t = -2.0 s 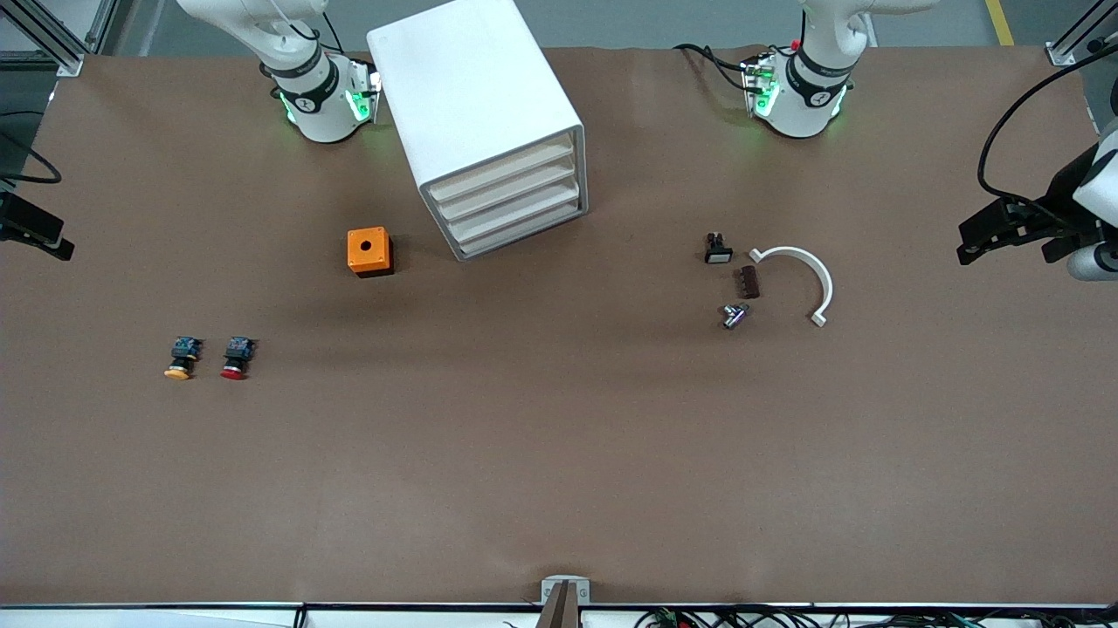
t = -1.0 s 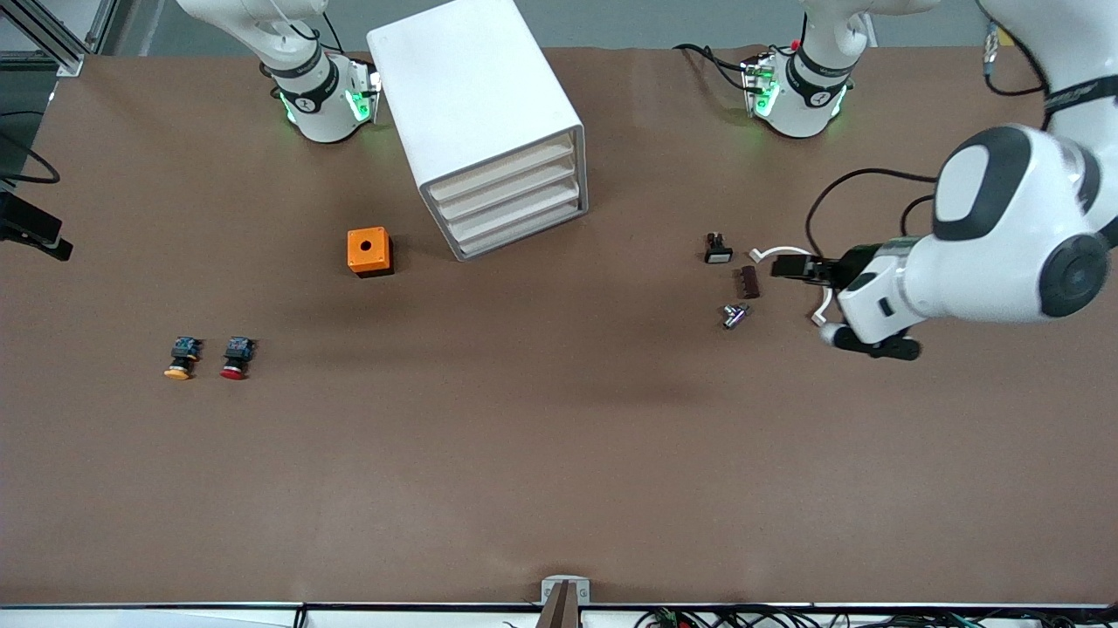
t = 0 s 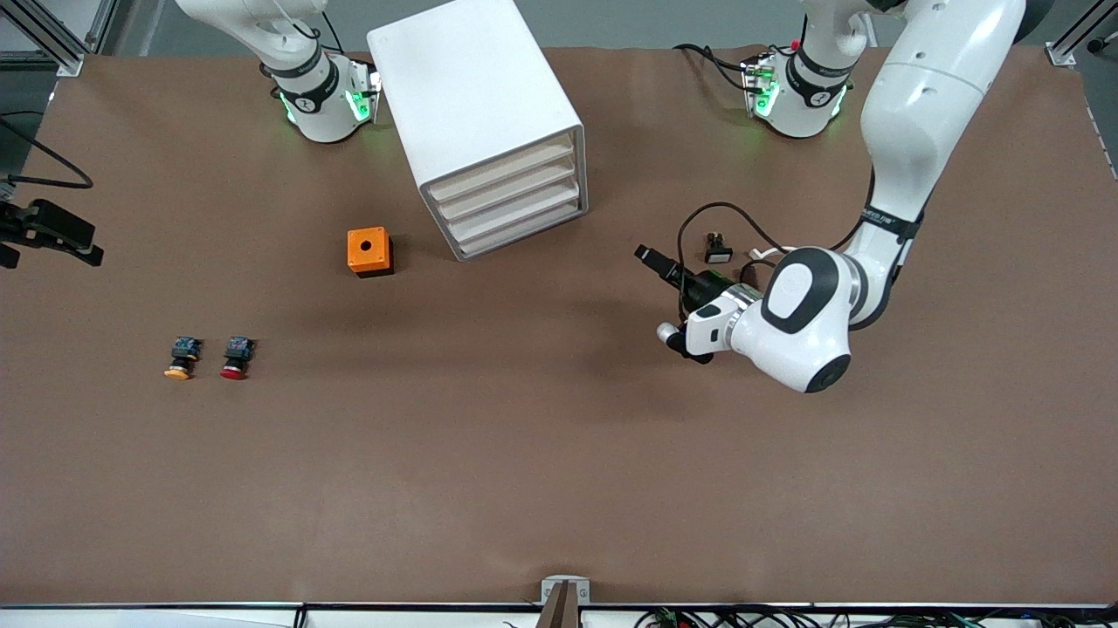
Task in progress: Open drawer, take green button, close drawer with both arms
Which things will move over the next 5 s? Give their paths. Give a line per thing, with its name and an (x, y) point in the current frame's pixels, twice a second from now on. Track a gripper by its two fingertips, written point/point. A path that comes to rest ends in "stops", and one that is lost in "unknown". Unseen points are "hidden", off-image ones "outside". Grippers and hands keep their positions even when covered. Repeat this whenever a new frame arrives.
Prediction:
white drawer: (491, 164) (491, 164) (491, 164) (491, 164) (491, 164) (491, 164) (491, 164) (496, 174) (507, 196) (521, 222) (530, 240)
green push button: hidden hidden hidden hidden hidden hidden hidden (496, 208) (506, 228) (519, 252) (528, 270)
robot's left gripper: (638, 251)/(667, 269) (602, 244)/(622, 258) (560, 229)/(577, 244) (545, 219)/(558, 237) (528, 206)/(541, 227) (518, 201)/(526, 219) (514, 205)/(517, 210) (517, 216)/(519, 219) (526, 242)/(527, 245) (541, 268)/(542, 271) (555, 288)/(557, 291)
robot's right gripper: (21, 262)/(98, 259) (73, 280)/(147, 278) (121, 287)/(191, 290) (132, 287)/(200, 294) (171, 272)/(235, 289) (193, 265)/(254, 287) (218, 254)/(276, 282) (263, 241)/(318, 273) (305, 229)/(357, 264) (386, 232)/(428, 270) (452, 236)/(488, 273)

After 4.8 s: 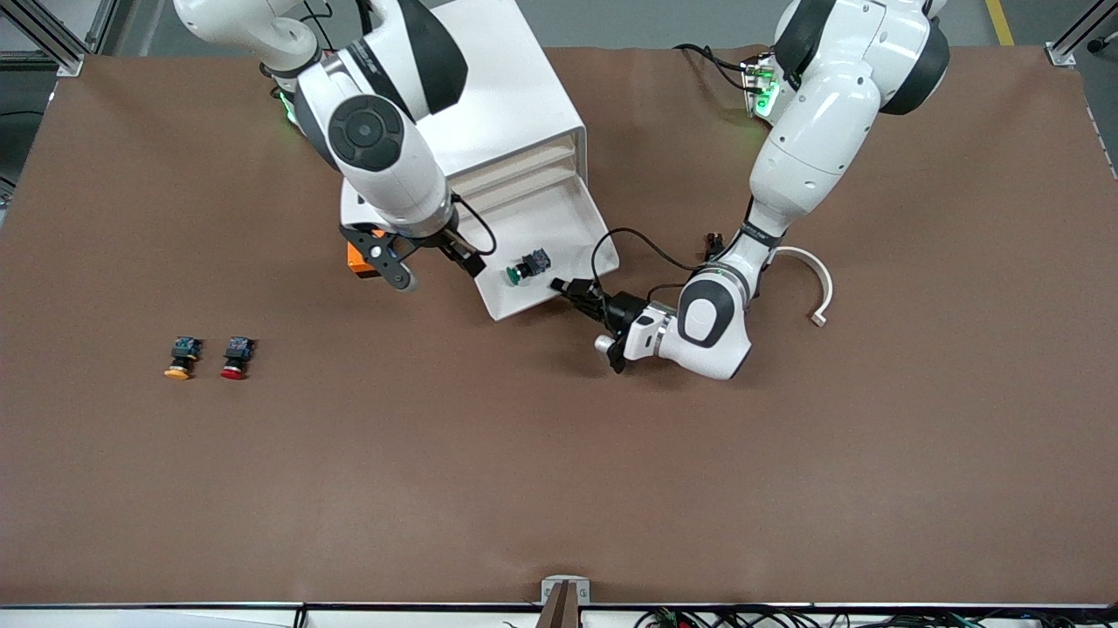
green push button: (528, 267) (529, 273) (530, 279) (531, 283) (531, 283) (531, 283) (530, 277) (490, 276) (351, 304) (245, 353) (241, 357)
robot's left gripper: (552, 284)/(554, 287) (560, 293)/(568, 304) (596, 319)/(616, 336) (627, 336)/(654, 353) (674, 351)/(709, 369) (704, 360)/(750, 376) (678, 353)/(729, 359) (654, 348)/(706, 345) (620, 351)/(668, 337) (551, 336)/(592, 318) (556, 343)/(597, 324)
robot's right gripper: (433, 229)/(472, 266) (470, 244)/(505, 281) (501, 254)/(533, 289) (506, 259)/(537, 295) (512, 258)/(543, 292) (519, 261)/(545, 289) (530, 269)/(545, 284) (509, 247)/(526, 264) (356, 265)/(381, 277) (219, 332)/(244, 335) (237, 339)/(261, 340)

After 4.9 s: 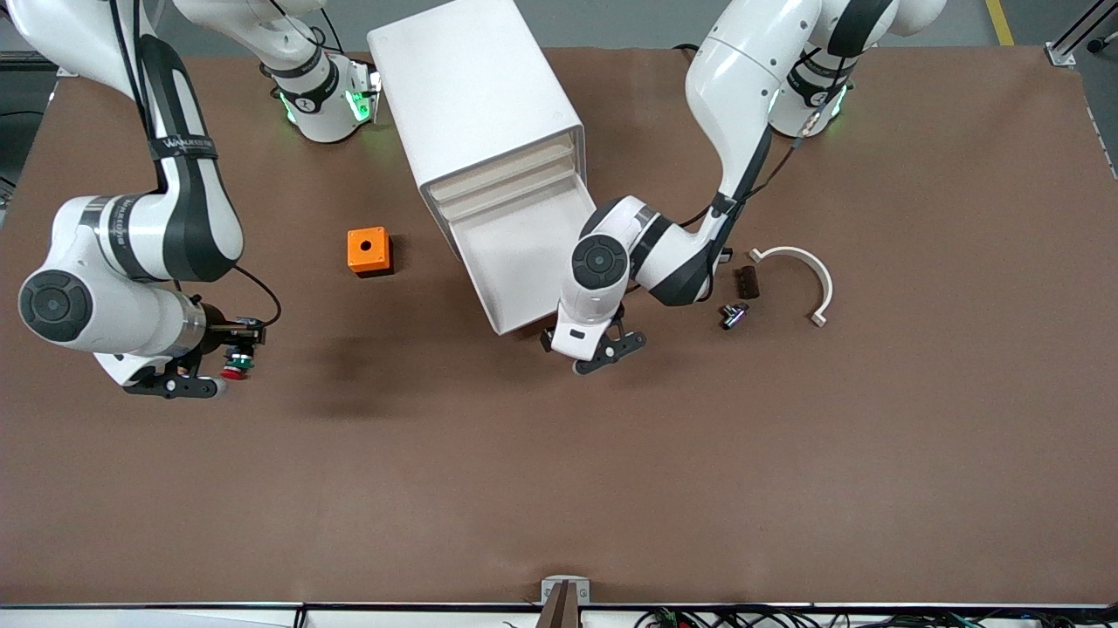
white drawer: (535, 251) (529, 242) (508, 201) (492, 168) stops
green push button: (239, 356) (248, 361) (255, 370) (274, 367) (283, 363) stops
robot's left gripper: (557, 344)/(598, 325) (533, 320)/(574, 300) (504, 280)/(545, 263) (485, 251)/(525, 235) (480, 241)/(520, 224) (478, 241)/(518, 224) (532, 315)/(575, 298) (619, 374)/(666, 362) (720, 401)/(772, 398) (847, 370)/(909, 369) (937, 282)/(1009, 277)
robot's right gripper: (235, 337)/(260, 338) (241, 353)/(264, 353) (244, 365)/(265, 364) (266, 361)/(287, 361) (272, 356)/(293, 356) (275, 354)/(296, 355) (259, 352)/(299, 353) (202, 323)/(255, 325) (123, 255)/(185, 258) (28, 222)/(98, 229) (35, 228)/(104, 235)

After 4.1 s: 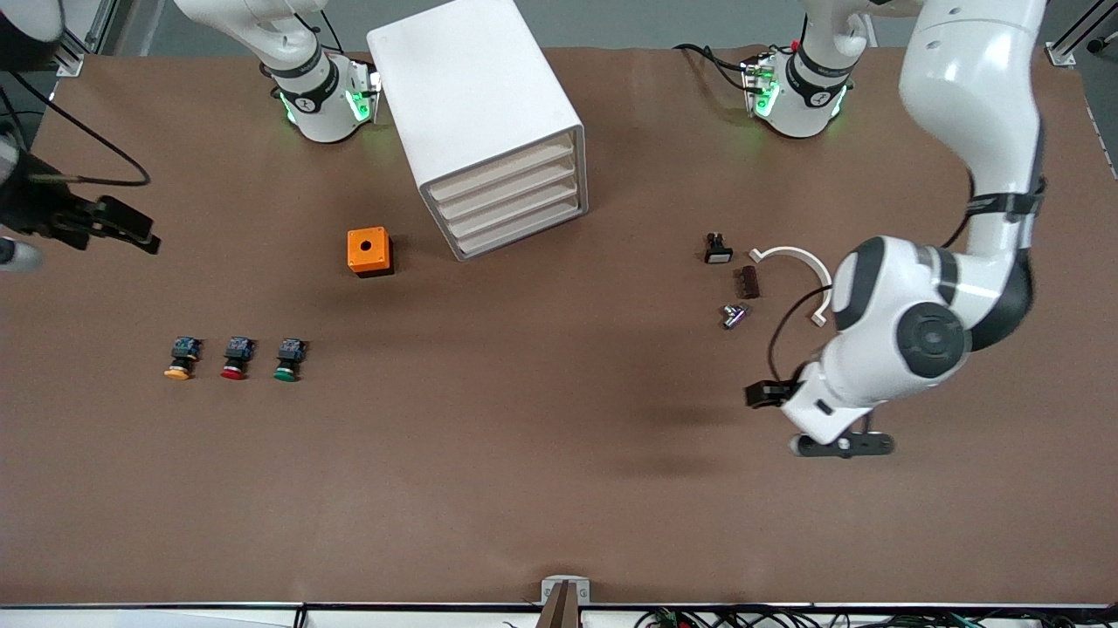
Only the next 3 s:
robot's left gripper: (759, 403)/(814, 402) (878, 345)/(943, 342) (943, 265)/(1016, 261) (944, 227)/(1019, 224) (937, 235)/(1010, 232) (939, 236)/(1012, 234) unknown
robot's right gripper: (88, 243)/(153, 247) (29, 224)/(99, 231) (34, 228)/(103, 235) (20, 226)/(89, 234) stops

